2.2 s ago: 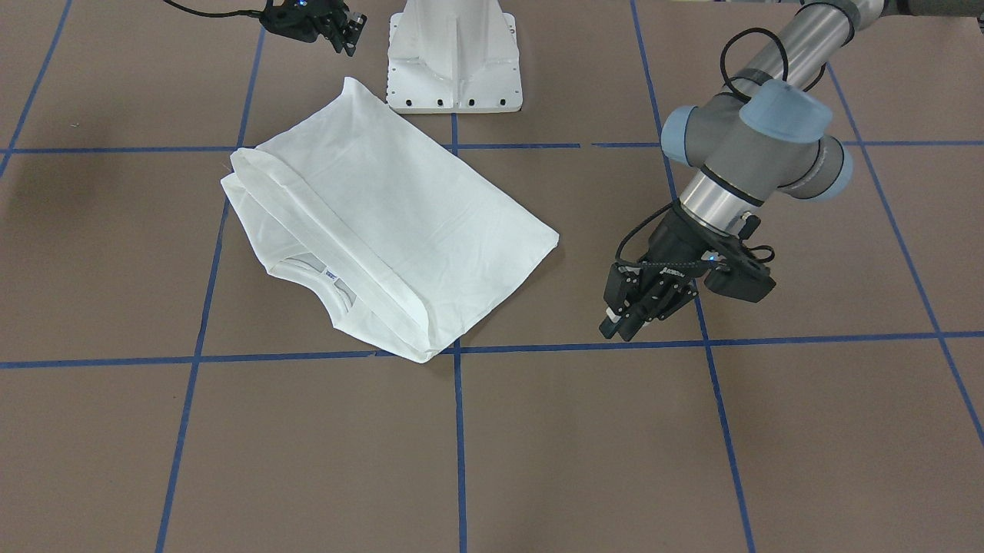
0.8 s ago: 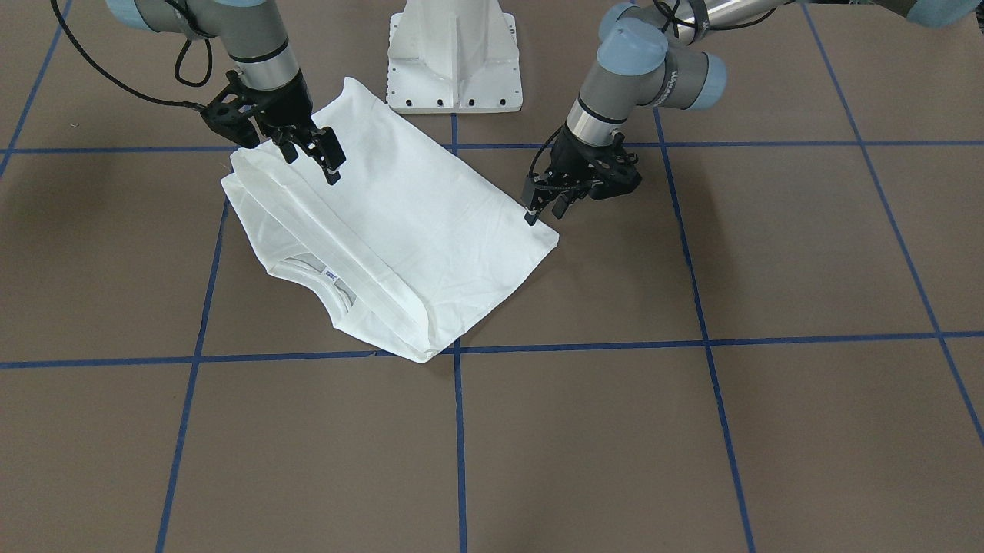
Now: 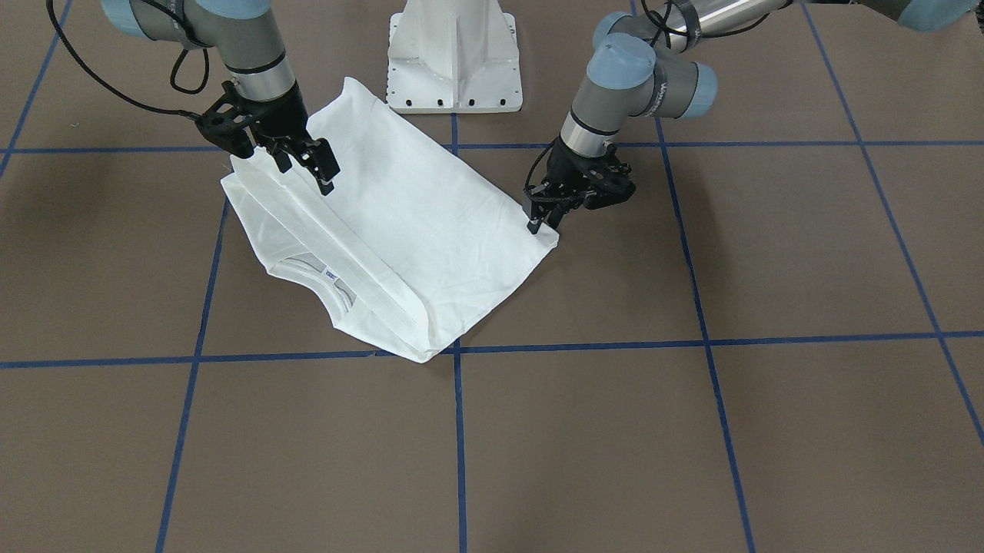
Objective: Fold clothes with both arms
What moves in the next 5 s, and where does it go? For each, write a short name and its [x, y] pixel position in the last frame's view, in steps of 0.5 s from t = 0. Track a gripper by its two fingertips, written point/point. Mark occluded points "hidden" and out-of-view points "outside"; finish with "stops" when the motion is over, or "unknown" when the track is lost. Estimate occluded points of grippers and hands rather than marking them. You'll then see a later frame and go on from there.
white t-shirt: [386, 224] [421, 261] [456, 299] [481, 326] stops
robot's left gripper: [551, 235]/[539, 238] [593, 299]/[592, 299] [607, 416]/[606, 416] [621, 433]/[599, 437] [631, 393]/[609, 395] [636, 389]/[614, 390] stops
robot's right gripper: [326, 196]/[288, 174] [329, 196]/[290, 175] [346, 196]/[308, 176] [387, 189]/[347, 173] [423, 177]/[374, 175] [451, 186]/[403, 197] [435, 190]/[390, 202] [433, 194]/[389, 204] [388, 209]/[342, 218] [362, 190]/[311, 197] [406, 186]/[358, 178]

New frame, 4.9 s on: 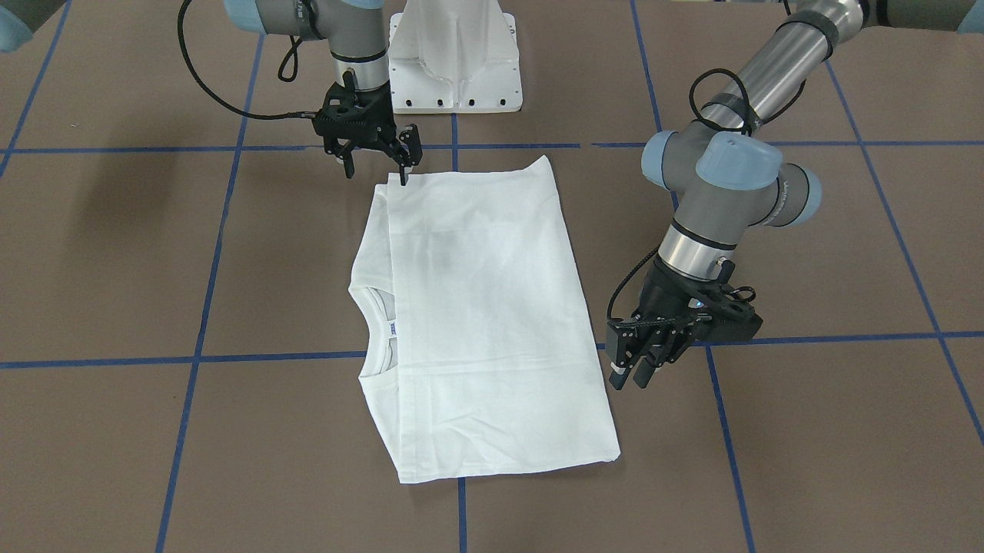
white t-shirt: [481, 326] [481, 326] [481, 326] [481, 326] [481, 326] [481, 325] [474, 317] [467, 309] stops
robot's left gripper: [637, 385]/[615, 386] [638, 385]/[615, 386] [640, 381]/[617, 383] [645, 379]/[622, 381] [644, 379]/[622, 380] [635, 366]/[613, 367] [575, 262]/[556, 262] [554, 186]/[538, 190] [551, 161]/[535, 166] [544, 153]/[529, 158] [535, 153]/[531, 154]
robot's right gripper: [399, 185]/[349, 179] [415, 194]/[381, 177] [410, 198]/[380, 180] [401, 201]/[373, 183] [392, 200]/[380, 192] [387, 195]/[386, 194] [376, 185]/[375, 185] [377, 171]/[376, 170] stops

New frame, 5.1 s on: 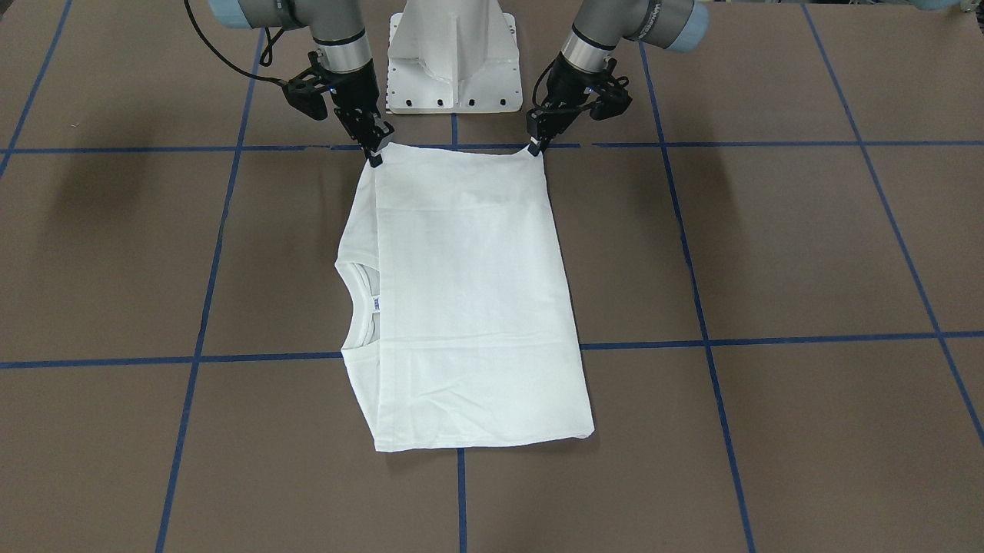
white t-shirt: [463, 304] [449, 270] [443, 257] [440, 257] [440, 285] [439, 313] [434, 321] [428, 330] stops
robot's left gripper: [534, 153]/[531, 154] [524, 138]/[524, 139] [517, 96]/[516, 96] [503, 128]/[503, 128] [517, 224]/[516, 224] [533, 290]/[532, 291] [541, 334]/[540, 334] [573, 387]/[559, 391] [605, 385]/[558, 392] [684, 357]/[632, 347] [848, 302]/[791, 281]
robot's right gripper: [376, 166]/[375, 166] [376, 146]/[375, 145] [365, 110]/[364, 110] [352, 148]/[351, 147] [345, 218]/[343, 217] [330, 281]/[328, 280] [336, 335]/[335, 334] [333, 397]/[323, 390] [289, 427]/[247, 402] [147, 402]/[93, 384] outside

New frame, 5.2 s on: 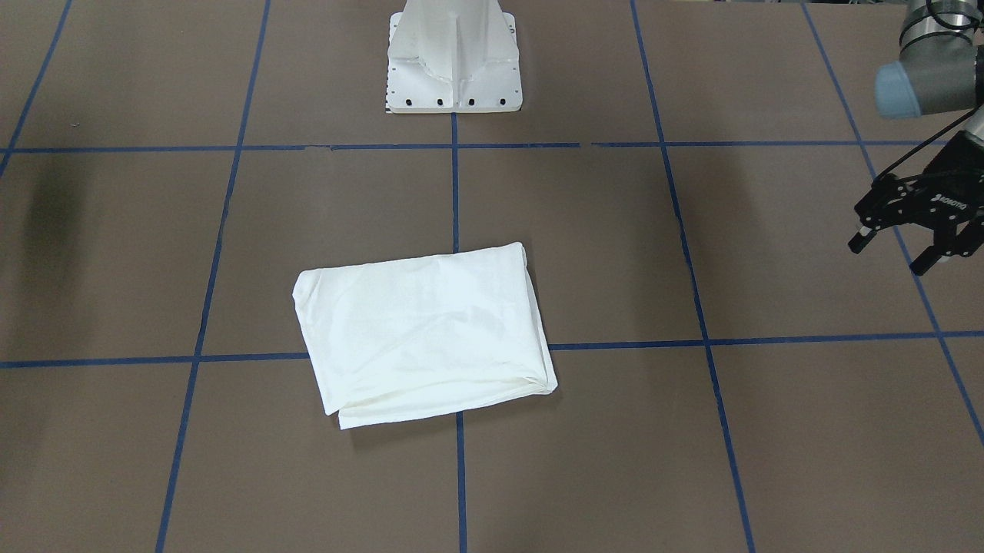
robot's left gripper: [907, 276]/[849, 255] outside outside outside outside outside outside outside outside stops

